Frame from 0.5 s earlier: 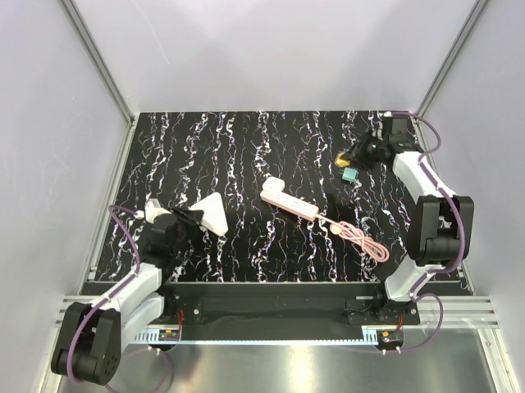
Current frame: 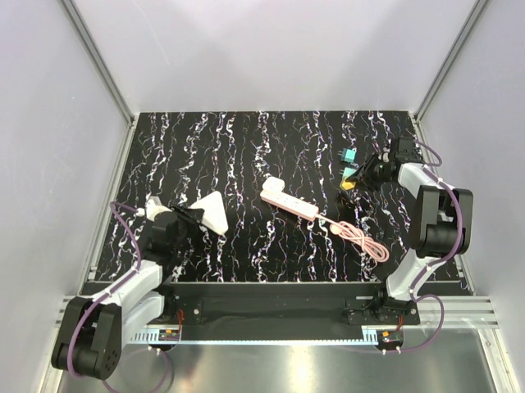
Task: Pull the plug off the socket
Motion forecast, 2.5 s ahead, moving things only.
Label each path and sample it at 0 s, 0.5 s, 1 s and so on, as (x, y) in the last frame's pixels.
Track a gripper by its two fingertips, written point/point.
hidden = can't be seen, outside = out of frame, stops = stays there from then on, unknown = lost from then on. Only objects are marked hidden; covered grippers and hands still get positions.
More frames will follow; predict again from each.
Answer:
yellow plug: (348, 183) (345, 190) (350, 194) stops
robot's left gripper: (197, 216)/(201, 210) (197, 216)/(201, 210) (197, 215)/(201, 209) (198, 210)/(203, 204) (192, 220)/(207, 205) (188, 226)/(207, 208)
robot's right gripper: (348, 181)/(352, 185) (344, 187)/(348, 191) (345, 188)/(357, 198) (348, 181)/(365, 192) (316, 178)/(335, 184) (306, 195)/(328, 200)

